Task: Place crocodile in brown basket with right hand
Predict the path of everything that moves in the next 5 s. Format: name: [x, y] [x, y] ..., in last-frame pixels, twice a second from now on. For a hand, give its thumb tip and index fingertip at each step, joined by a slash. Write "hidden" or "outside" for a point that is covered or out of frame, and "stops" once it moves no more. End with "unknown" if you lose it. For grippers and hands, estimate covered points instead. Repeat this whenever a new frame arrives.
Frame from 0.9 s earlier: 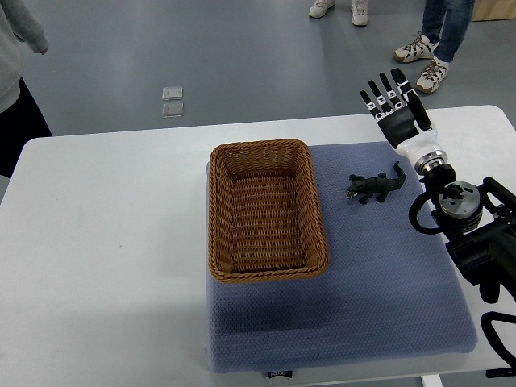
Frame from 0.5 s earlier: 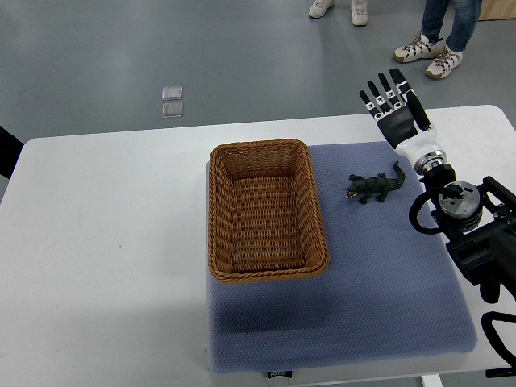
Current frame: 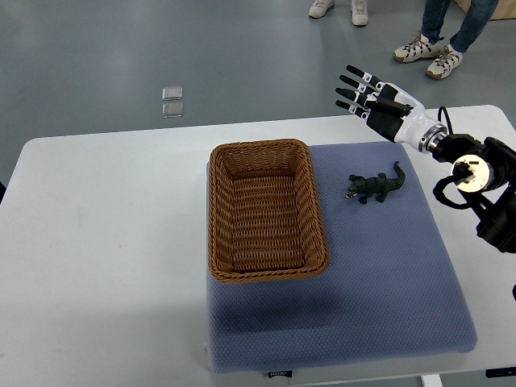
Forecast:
dark green toy crocodile: [376, 185] [376, 185] [376, 185] [376, 185] [374, 185] [378, 171] [387, 146] [396, 122] [355, 121] [312, 132] [275, 173]
black and white robot hand: [368, 103]/[348, 69] [346, 145]/[324, 101] [369, 170]/[337, 134] [375, 194]/[343, 157] [372, 201]/[346, 170] [379, 185]/[352, 160] [390, 160]/[360, 136] [401, 135]/[368, 111] [362, 135]/[326, 111] [318, 144]/[283, 122] [279, 185]/[248, 161]

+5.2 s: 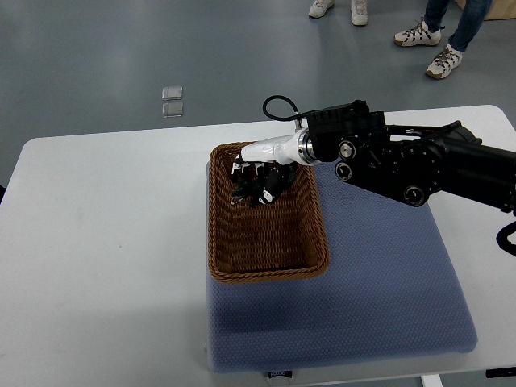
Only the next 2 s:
dark green toy crocodile: [260, 189] [261, 198] [262, 206] stops
black and white robot hand: [264, 201]/[235, 177] [268, 211]/[235, 182] [274, 209]/[237, 174] [290, 150]/[261, 105] [307, 79]/[313, 31]

